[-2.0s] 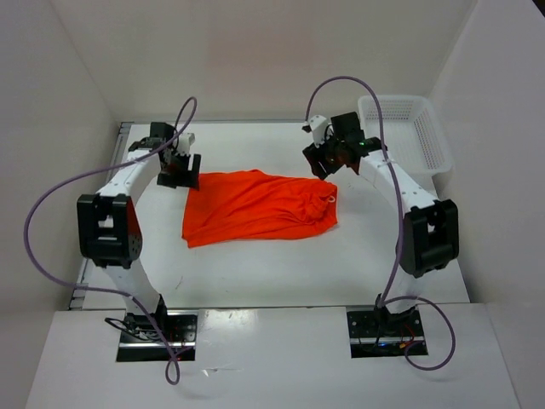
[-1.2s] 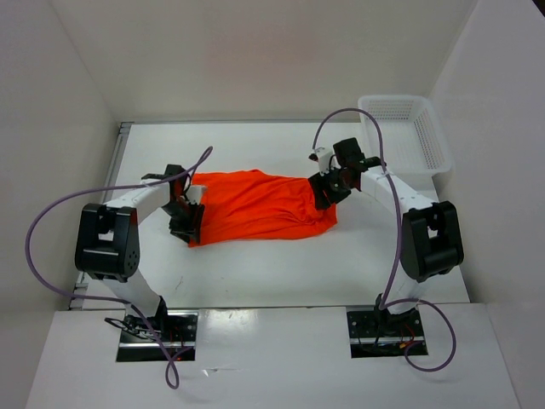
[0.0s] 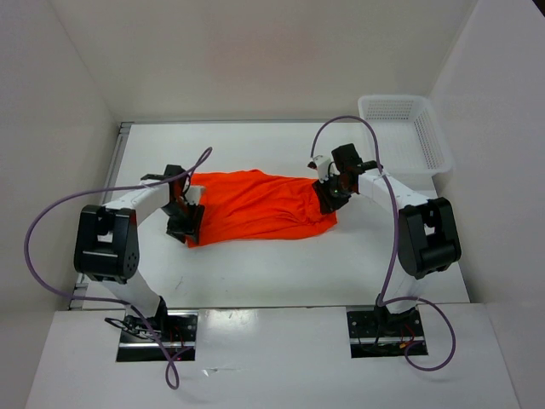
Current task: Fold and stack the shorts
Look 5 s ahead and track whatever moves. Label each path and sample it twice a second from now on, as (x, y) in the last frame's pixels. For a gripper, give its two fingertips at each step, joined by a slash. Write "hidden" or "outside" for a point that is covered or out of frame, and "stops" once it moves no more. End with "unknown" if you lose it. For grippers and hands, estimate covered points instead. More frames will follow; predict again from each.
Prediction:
orange shorts: (257, 207) (257, 207) (258, 206) (256, 206) (255, 210) (253, 216) (252, 216) (252, 216) (252, 216) (254, 212) (259, 194)
robot's left gripper: (186, 242)/(198, 243) (195, 247)/(195, 247) (184, 194)/(184, 194) (178, 215)/(178, 215) (179, 234)/(179, 234) (176, 234)/(176, 234) (168, 241)/(183, 244) (176, 192)/(195, 194) (192, 181)/(209, 183) (197, 172)/(197, 172) (183, 168)/(204, 171)
robot's right gripper: (322, 213)/(327, 209) (325, 210)/(325, 210) (326, 189)/(326, 189) (334, 213)/(334, 213) (335, 219)/(335, 219) (337, 240)/(339, 236) (330, 233)/(342, 223) (323, 238)/(338, 235) (323, 242)/(335, 239) (331, 241)/(331, 241) (331, 203)/(344, 199)

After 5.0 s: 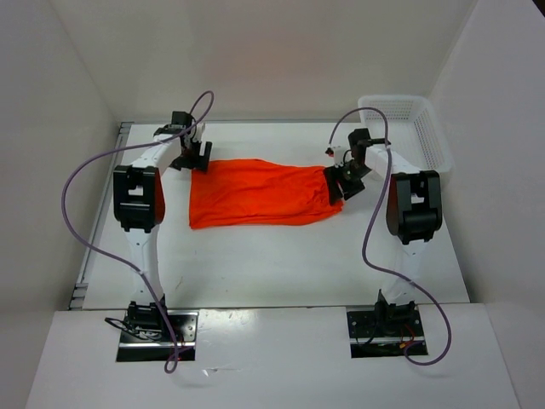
orange shorts: (260, 193) (260, 193) (259, 192) (260, 190) (275, 183) (275, 180) (268, 182) (262, 183) (259, 184) stops
robot's left gripper: (182, 169)/(205, 172) (209, 160)/(233, 169) (242, 188)/(262, 200) (252, 190)/(272, 202) (270, 182)/(288, 195) (221, 179)/(243, 187) (228, 192)/(235, 194) (236, 193)/(236, 193) (203, 189)/(219, 190) (226, 149)/(248, 157) (256, 172)/(276, 184)
robot's right gripper: (331, 204)/(345, 199) (329, 211)/(342, 209) (327, 211)/(327, 211) (329, 190)/(330, 190) (341, 172)/(342, 172) (334, 161)/(334, 160) (290, 163)/(291, 162) (252, 171)/(252, 170) (217, 187)/(224, 168) (266, 147)/(280, 132) (302, 186)/(312, 178)

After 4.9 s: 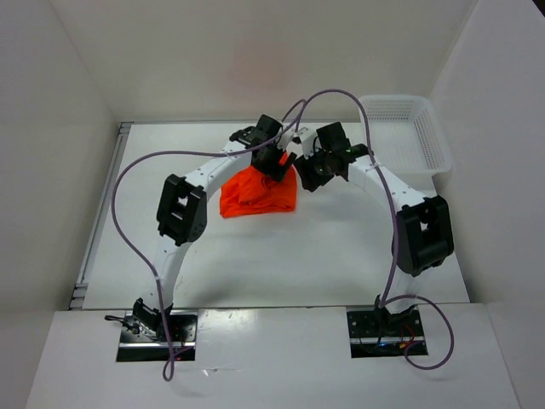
orange shorts: (258, 185) (258, 184) (231, 182) (229, 182) (227, 182) (226, 182) (234, 189) (244, 196) stops
robot's left gripper: (261, 167)/(281, 180) (256, 178)/(258, 179) (214, 176)/(220, 176) (187, 184)/(205, 180) (176, 168)/(199, 168) (191, 174)/(208, 175) (205, 172)/(206, 172) (211, 175)/(230, 177) (204, 198)/(224, 200) (213, 205)/(215, 205) (211, 210)/(211, 210)
robot's right gripper: (304, 186)/(316, 177) (290, 187)/(298, 183) (273, 202)/(279, 198) (274, 201)/(280, 196) (260, 185)/(270, 178) (258, 202)/(268, 194) (265, 205)/(265, 205) (267, 214)/(279, 201) (272, 171)/(286, 164) (272, 174)/(284, 169) (276, 168)/(277, 168)

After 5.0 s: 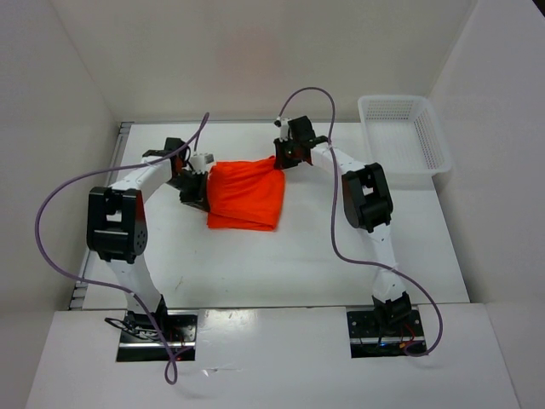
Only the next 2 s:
robot's left gripper: (210, 210)/(210, 210) (202, 218)/(218, 219) (161, 185)/(185, 184) (112, 203)/(141, 196) (107, 203)/(137, 196)
robot's right gripper: (276, 167)/(277, 167) (267, 168)/(285, 162) (312, 126)/(337, 115) (375, 176)/(405, 171) (383, 192)/(415, 191)

